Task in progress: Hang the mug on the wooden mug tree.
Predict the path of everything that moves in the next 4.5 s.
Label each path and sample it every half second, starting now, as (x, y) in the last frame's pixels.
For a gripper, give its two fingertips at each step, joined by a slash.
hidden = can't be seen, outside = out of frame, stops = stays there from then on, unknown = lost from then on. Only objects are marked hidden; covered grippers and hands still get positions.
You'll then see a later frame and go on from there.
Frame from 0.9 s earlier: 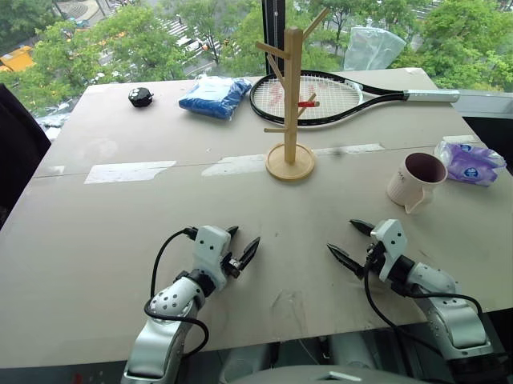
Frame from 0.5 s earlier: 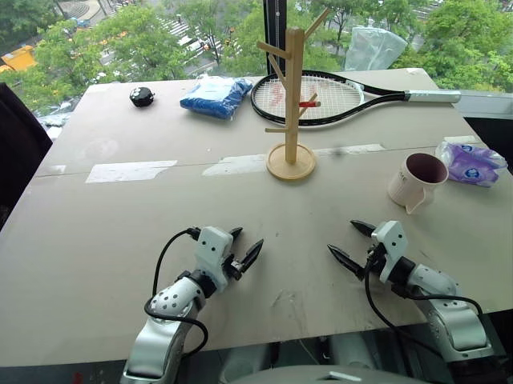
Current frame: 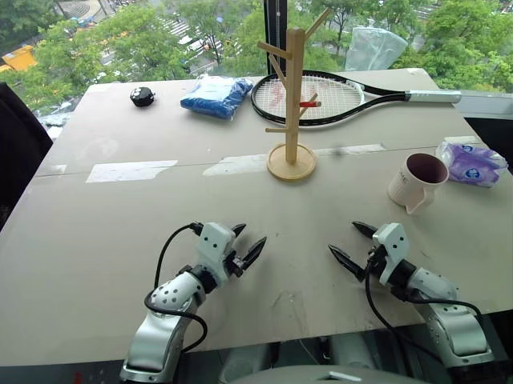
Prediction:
pale pink mug: (418, 183) (416, 182) (417, 182) (416, 182) (405, 198) (366, 179) (339, 158) (320, 136) (310, 130) (309, 130)
left gripper: (246, 224)/(267, 237) (280, 214)/(293, 234) (303, 204)/(312, 231) (306, 202)/(314, 230) (303, 203)/(311, 231) (273, 188)/(290, 205) (252, 177)/(275, 188) (242, 166)/(270, 176) (248, 165)/(276, 177) (253, 167)/(279, 180)
right gripper: (329, 245)/(352, 222) (362, 236)/(398, 230) (399, 211)/(440, 216) (407, 205)/(434, 211) (424, 207)/(431, 206) (386, 178)/(391, 174) (359, 146)/(362, 142) (338, 117)/(340, 112) (328, 109)/(329, 103) (327, 103)/(342, 74)

